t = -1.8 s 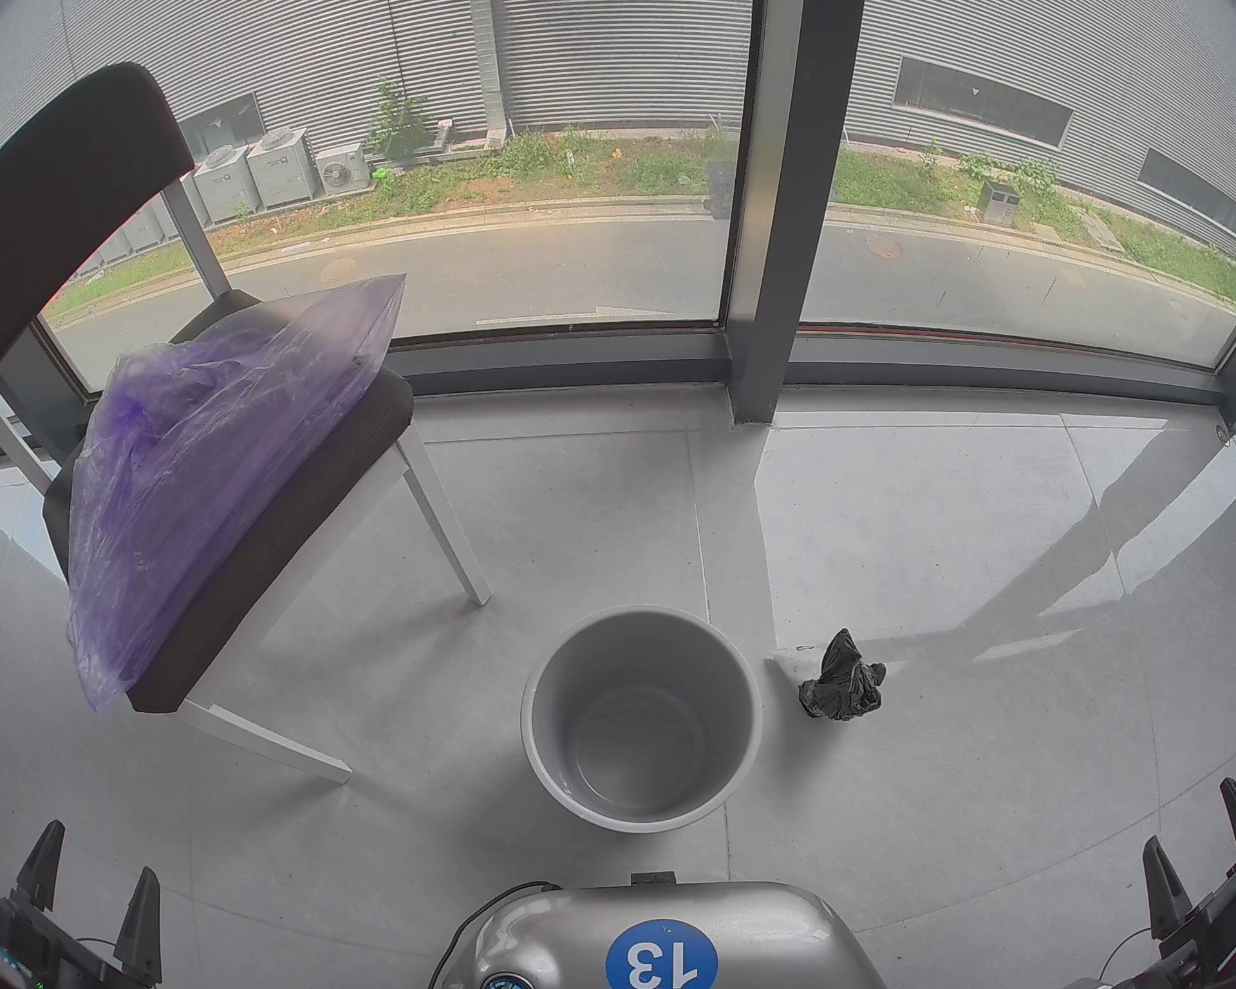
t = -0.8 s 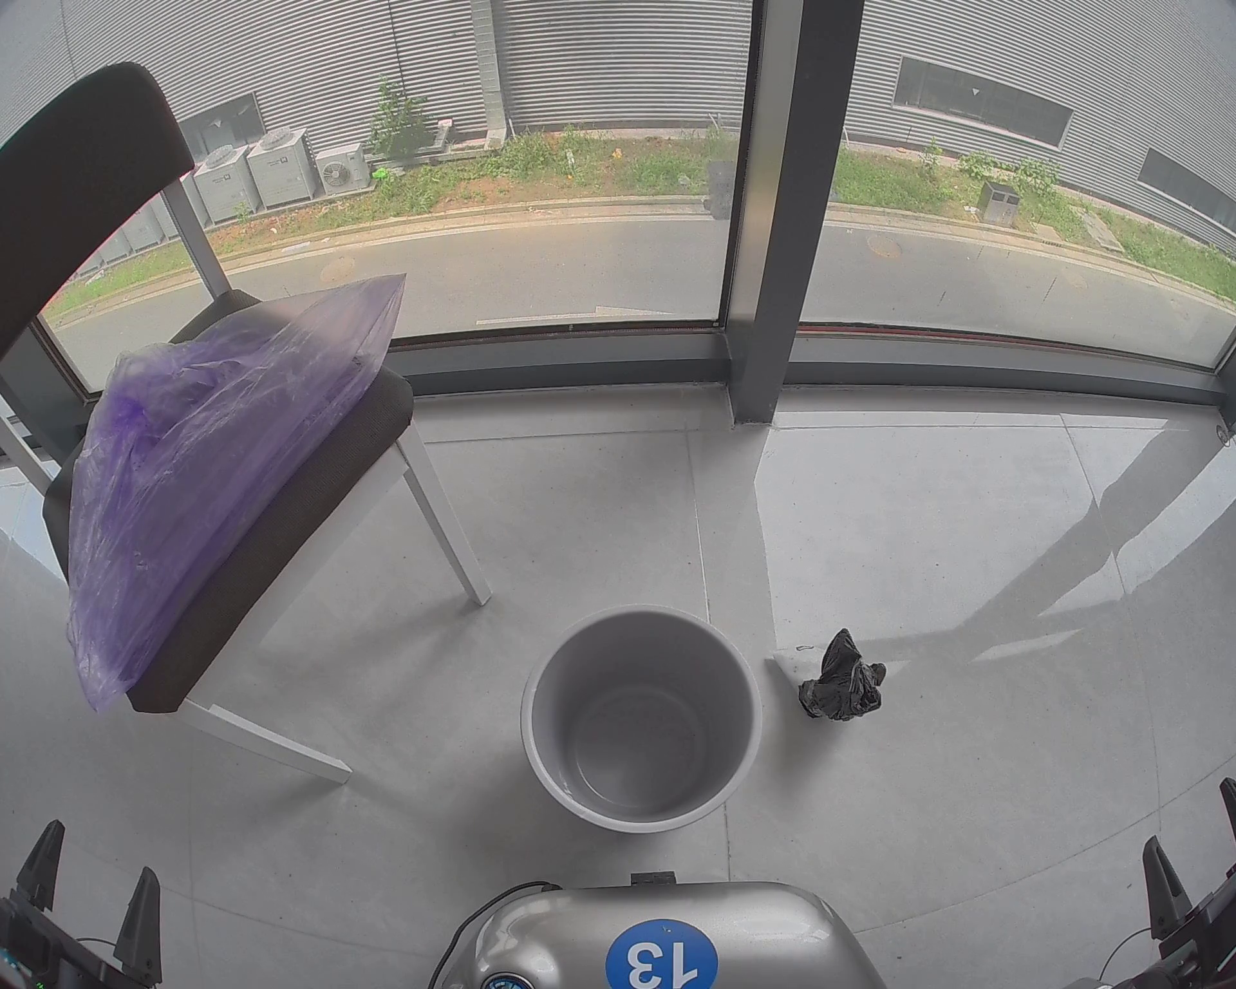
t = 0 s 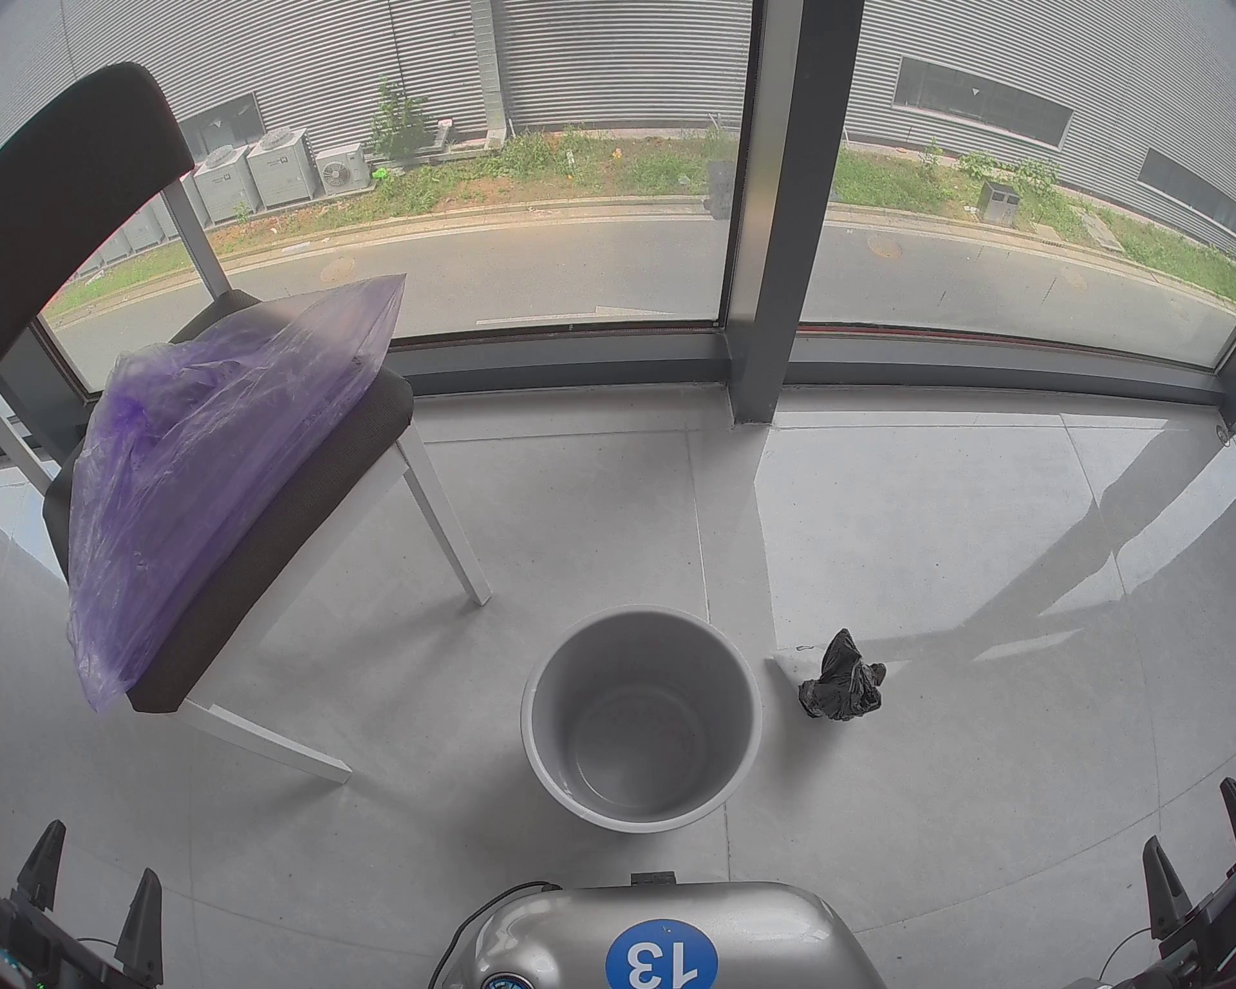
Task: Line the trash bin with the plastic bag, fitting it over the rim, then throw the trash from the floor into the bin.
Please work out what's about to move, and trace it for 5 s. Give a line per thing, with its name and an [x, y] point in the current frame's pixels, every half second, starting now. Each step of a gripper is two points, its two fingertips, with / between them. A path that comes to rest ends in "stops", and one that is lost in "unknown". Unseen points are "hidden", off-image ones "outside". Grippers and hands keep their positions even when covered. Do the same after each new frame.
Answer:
robot's left gripper: [69, 829]/[161, 881] [74, 826]/[171, 890] outside/[77, 825] outside/[78, 740] [34, 641]/[124, 728] [43, 611]/[127, 681] [48, 605]/[128, 667] [52, 618]/[132, 676] [26, 611]/[110, 659] [24, 627]/[110, 664] [26, 627]/[112, 654]
robot's right gripper: [1156, 839]/[1225, 786] [1157, 838]/[1224, 786] [1168, 829]/[1235, 773] outside outside outside outside outside outside outside outside

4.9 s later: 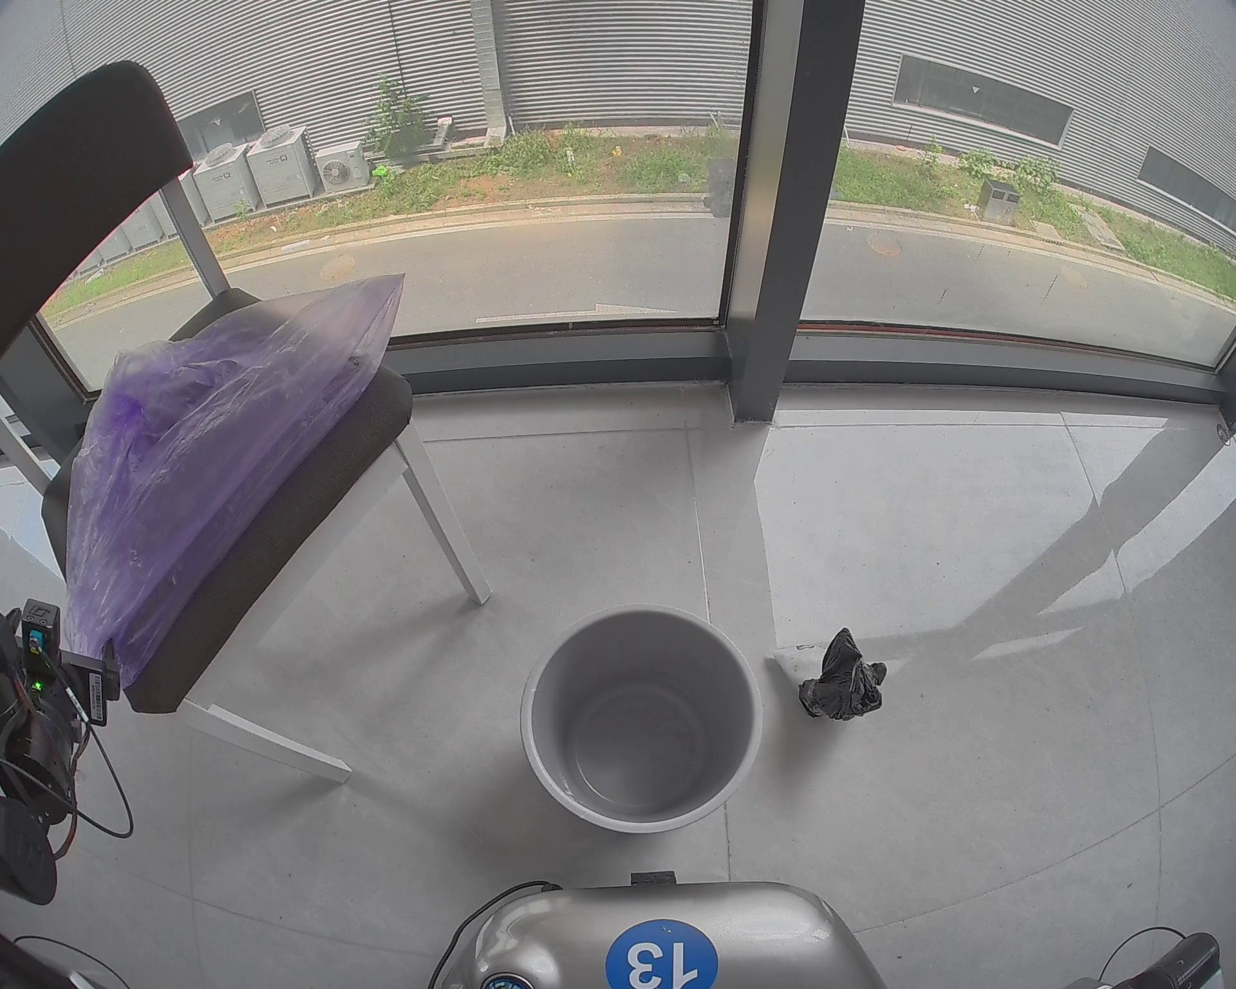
purple plastic bag: [207, 452] [207, 452] [207, 449] [207, 446] [207, 442] [222, 415] [241, 367] [290, 334] [338, 300] [386, 267] [431, 324]
robot's left gripper: [23, 620]/[109, 647] [29, 635]/[114, 662] [30, 629]/[115, 653] [72, 652]/[78, 653] [57, 611]/[61, 612] [84, 498]/[88, 499] [75, 350]/[80, 350] [94, 190]/[99, 189] [180, 32]/[186, 30] outside outside
robot's right gripper: outside outside outside outside outside outside outside outside [1103, 364]/[1150, 417] [940, 515]/[1000, 547] [803, 630]/[886, 640]

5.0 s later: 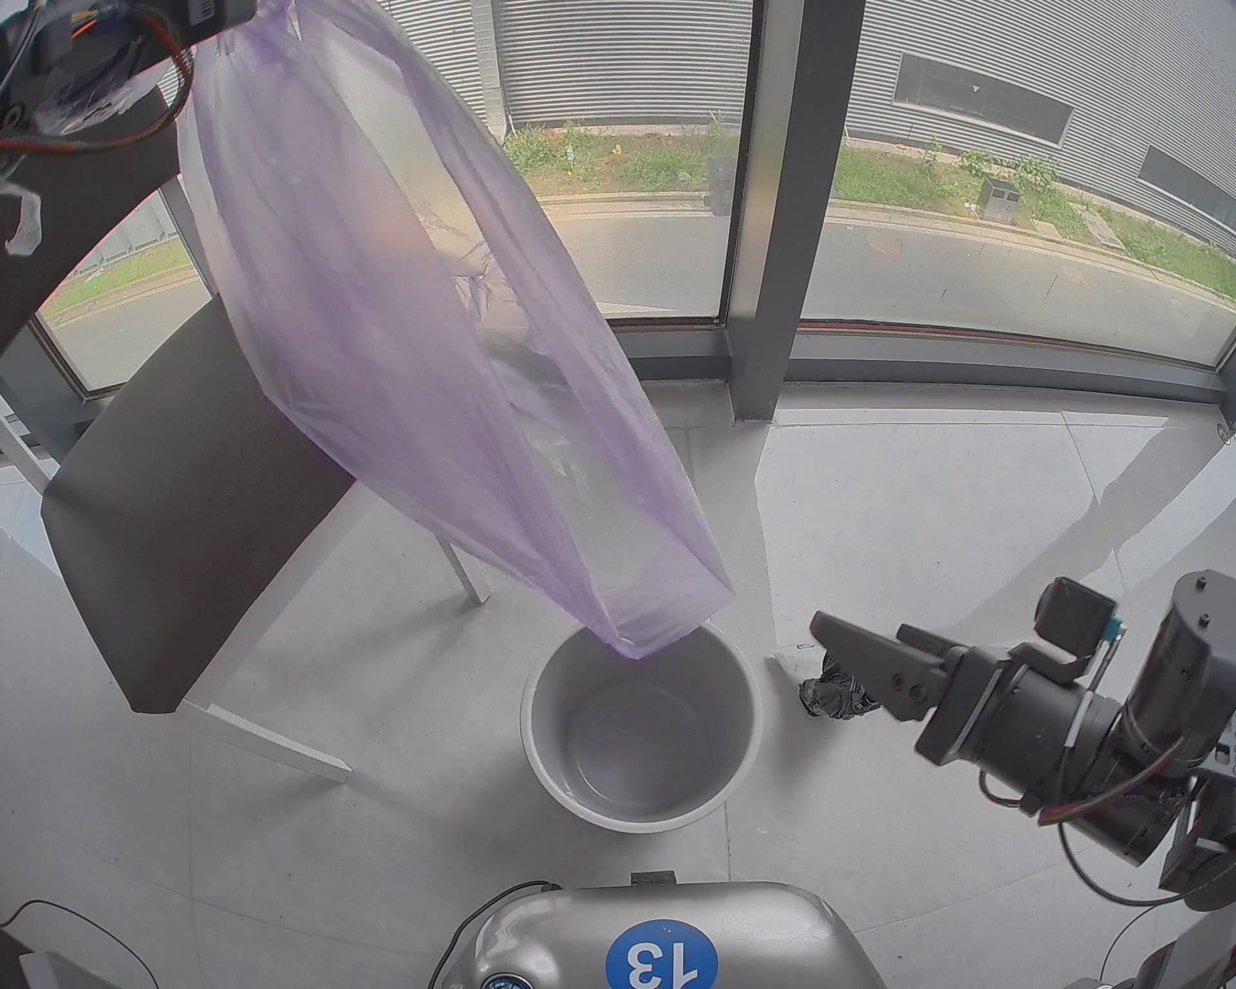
purple plastic bag: [431, 324] [409, 332] [381, 321] [359, 313] [365, 319] [375, 327] [377, 327] [384, 326] [413, 347] [508, 433] [618, 535]
robot's left gripper: outside outside outside outside outside outside outside outside [257, 23]/[266, 21] [343, 243]/[351, 246] [374, 397]/[381, 400]
robot's right gripper: [803, 630]/[886, 640] [658, 636]/[769, 649] [582, 567]/[695, 597] [547, 576]/[663, 602] [531, 547]/[648, 576] [534, 550]/[650, 578] [545, 549]/[659, 577] [605, 566]/[611, 568] [652, 568]/[659, 569] [799, 599]/[805, 600] [888, 619]/[894, 618]

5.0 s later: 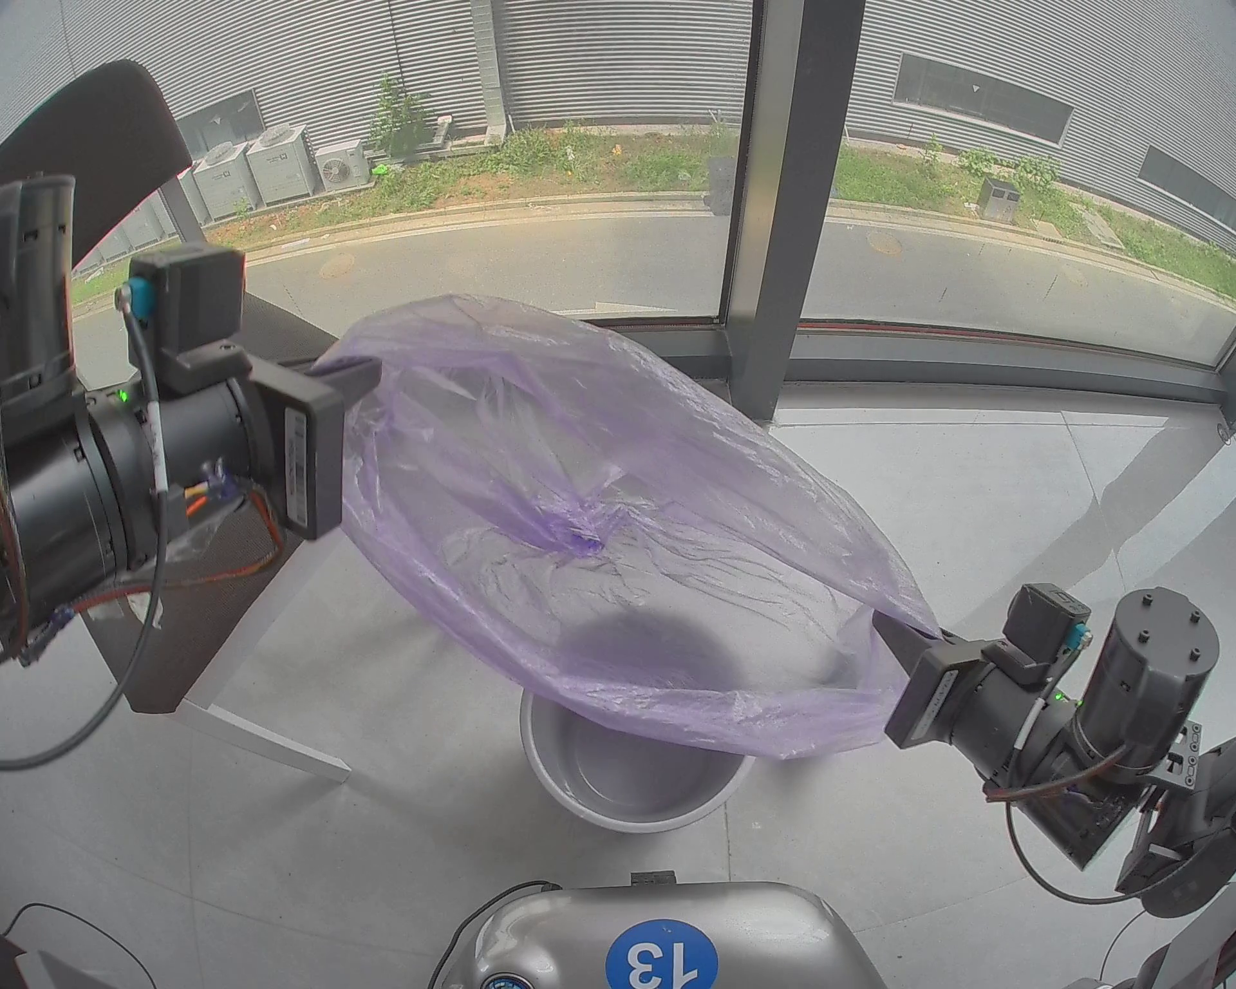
purple plastic bag: [618, 535] [645, 649] [657, 742] [666, 794] [666, 790] [724, 732] [713, 742] [706, 758] [703, 782] [709, 777] [686, 763]
robot's left gripper: [374, 397]/[381, 400] [359, 562]/[366, 567] [333, 638]/[339, 643] [323, 702]/[329, 707] [348, 619]/[354, 625] [543, 567]/[550, 573] [646, 638]/[653, 644] [661, 689]/[667, 695] [682, 719]/[688, 724] [644, 725]/[649, 728] [613, 693]/[618, 696]
robot's right gripper: [888, 619]/[894, 618] [947, 702]/[952, 699] [991, 767]/[995, 763] [1036, 789]/[1041, 785] [1041, 757]/[1046, 752] [978, 695]/[982, 687] [872, 663]/[876, 655] [802, 678]/[806, 671] [794, 690]/[797, 684] [802, 692]/[806, 687] [793, 661]/[797, 656]

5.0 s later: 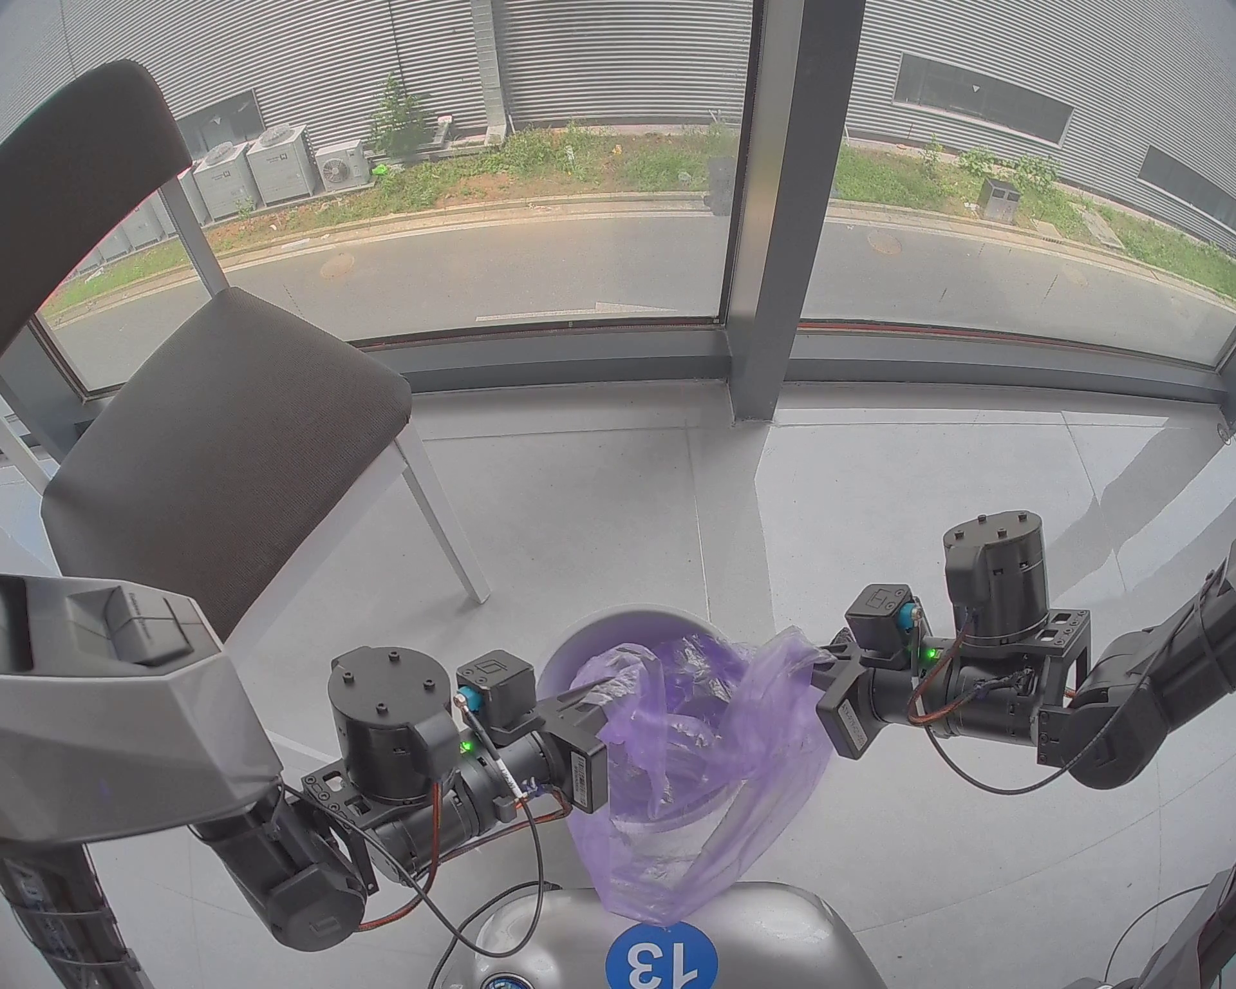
purple plastic bag: [686, 763] [689, 751] [689, 724] [676, 732] [672, 734] [672, 726] [666, 736] [666, 748] [657, 758] [657, 755] [657, 747]
robot's left gripper: [613, 693]/[618, 696] [569, 675]/[574, 676] [509, 659]/[514, 661] [486, 663]/[491, 665] [477, 670]/[482, 672] [467, 668]/[472, 670] [520, 681]/[525, 683] [519, 682]/[524, 684] [492, 707]/[496, 709] [495, 719]/[499, 721] [507, 701]/[512, 703]
robot's right gripper: [793, 661]/[797, 656] [830, 632]/[834, 629] [877, 614]/[881, 611] [892, 661]/[897, 658] [908, 658]/[912, 655] [912, 665]/[916, 663] [854, 638]/[858, 635] [829, 657]/[834, 655] [851, 702]/[856, 699] [833, 704]/[838, 701] [830, 645]/[835, 643]

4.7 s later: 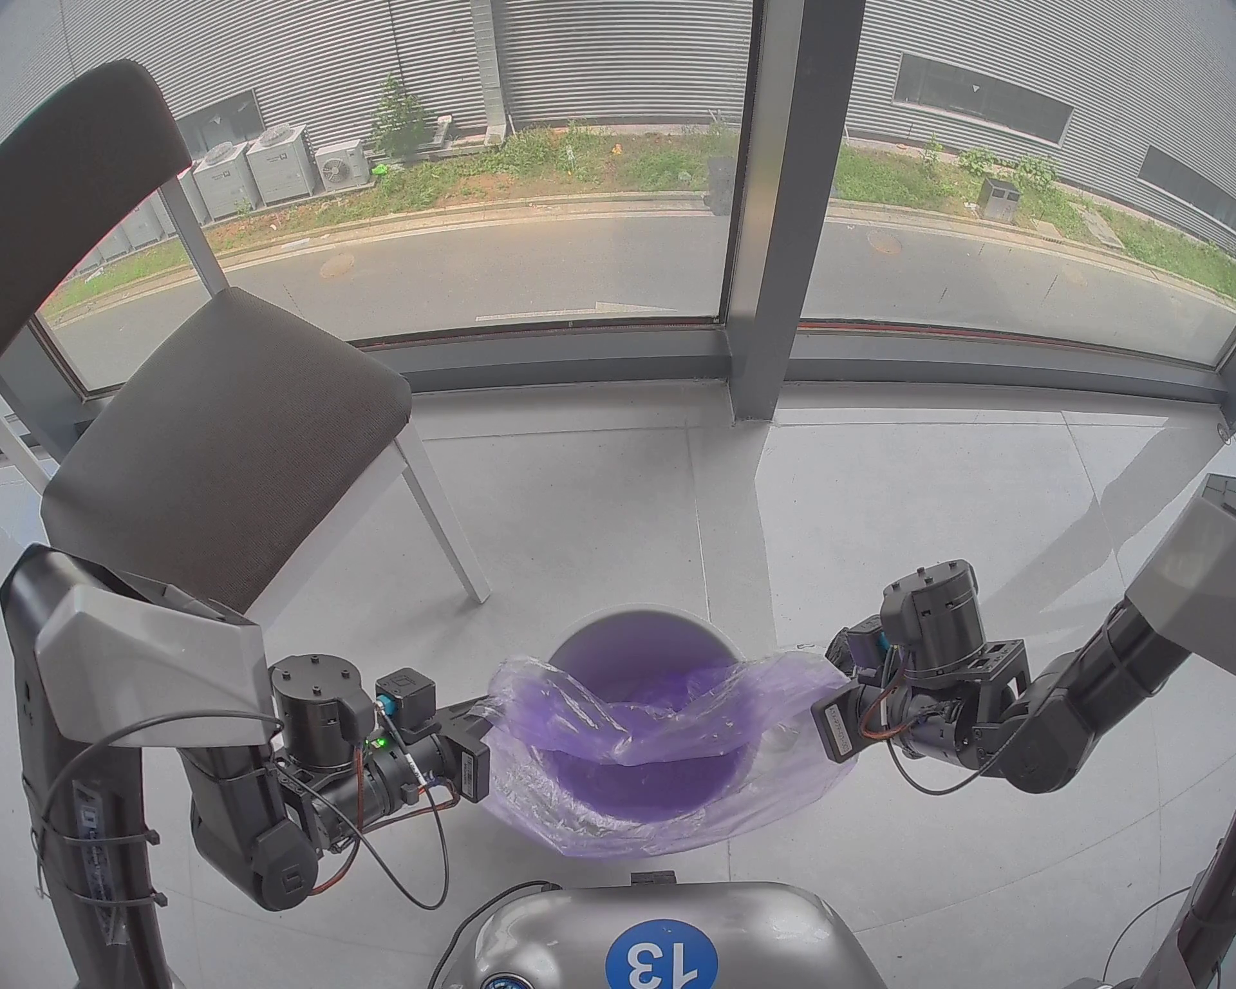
purple plastic bag: [657, 749] [657, 746] [655, 748] [653, 757] [653, 766] [650, 751] [650, 740] [657, 728] [662, 717] [663, 724] [662, 742]
robot's left gripper: [501, 708]/[505, 710] [500, 693]/[504, 695] [463, 711]/[467, 714] [451, 723]/[455, 726] [460, 740]/[464, 743] [473, 728]/[477, 730] [503, 705]/[507, 707] [491, 676]/[495, 678] [486, 666]/[490, 668] [479, 709]/[483, 712] [480, 719]/[484, 721]
robot's right gripper: [827, 682]/[831, 679] [832, 651]/[836, 649] [868, 695]/[873, 692] [889, 704]/[893, 701] [880, 719]/[884, 715] [851, 679]/[855, 676] [822, 643]/[827, 641] [836, 623]/[840, 621] [872, 626]/[876, 623] [878, 688]/[882, 685] [863, 715]/[867, 712]

